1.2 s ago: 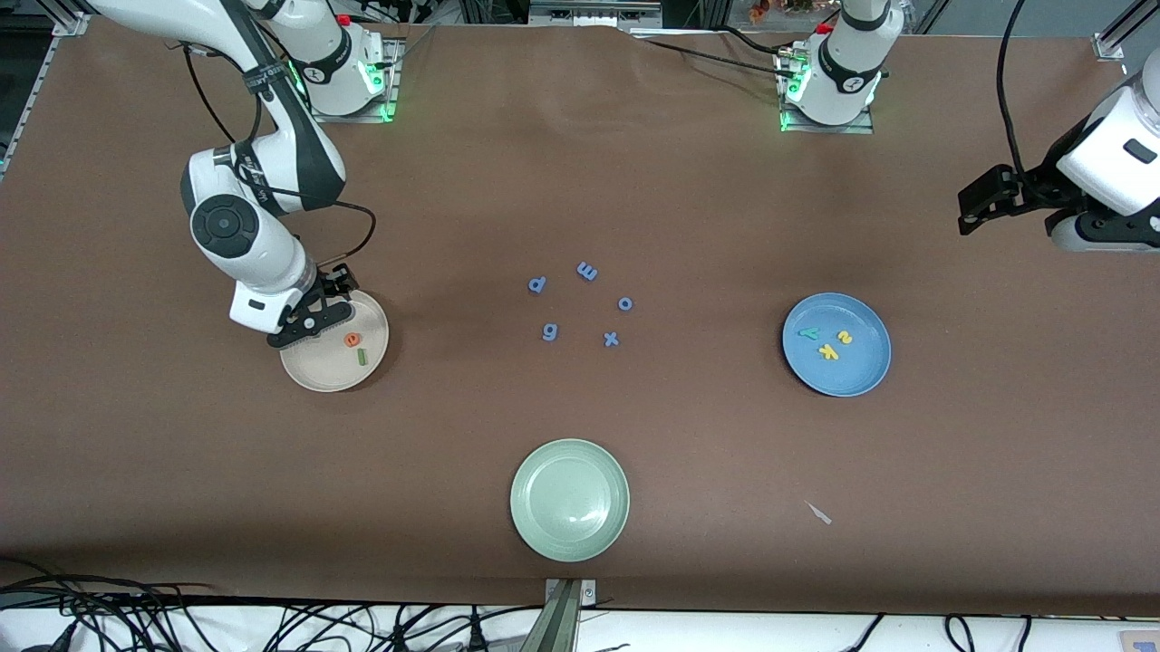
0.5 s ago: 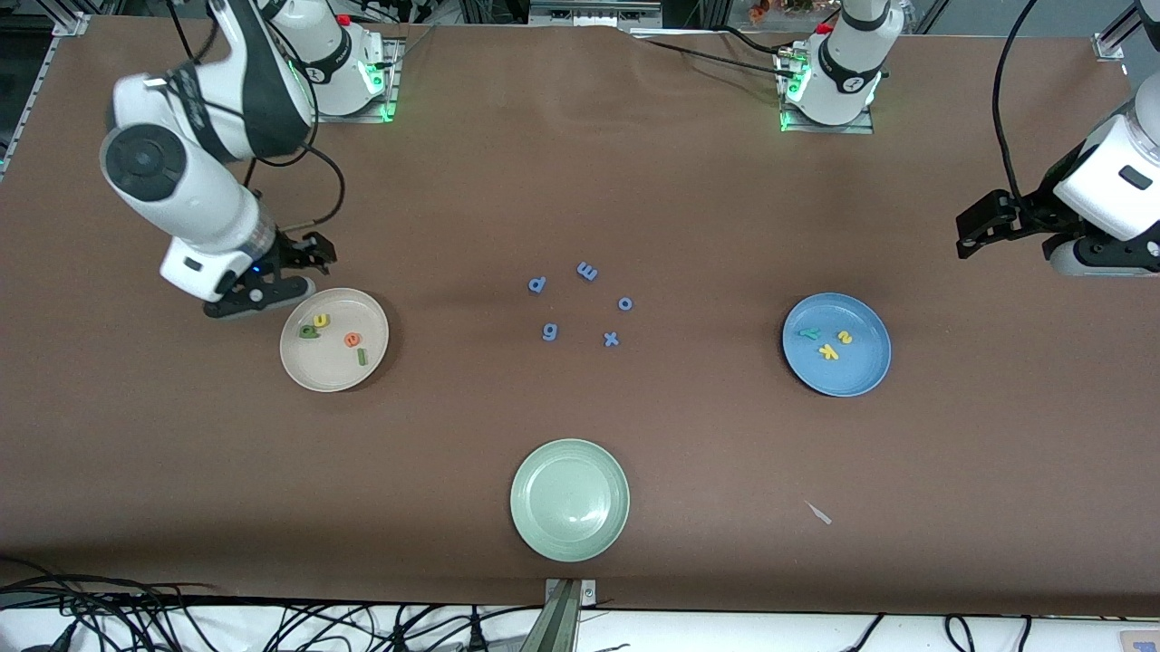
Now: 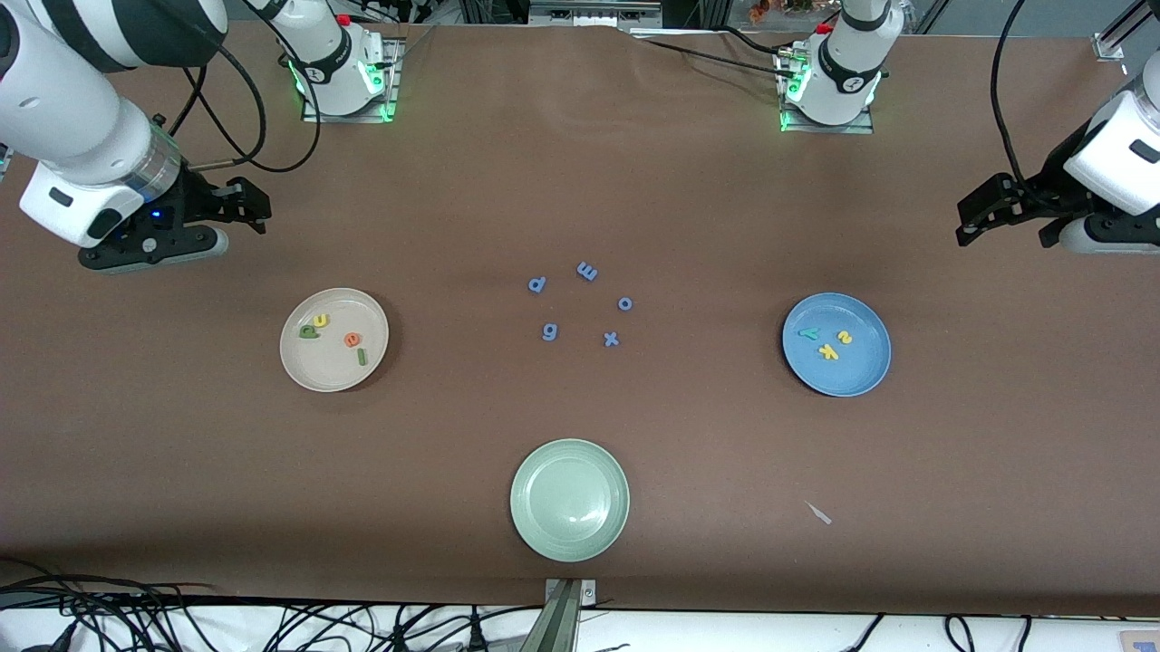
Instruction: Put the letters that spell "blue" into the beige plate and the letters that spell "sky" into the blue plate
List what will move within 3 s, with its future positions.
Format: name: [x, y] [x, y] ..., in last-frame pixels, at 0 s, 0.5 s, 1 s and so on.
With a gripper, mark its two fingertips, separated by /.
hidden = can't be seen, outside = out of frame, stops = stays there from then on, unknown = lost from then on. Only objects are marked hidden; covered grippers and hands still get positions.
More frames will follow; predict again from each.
robot's right gripper: [187, 241]/[258, 228] [199, 239]/[266, 227] [171, 240]/[237, 232] [149, 241]/[215, 236] stops

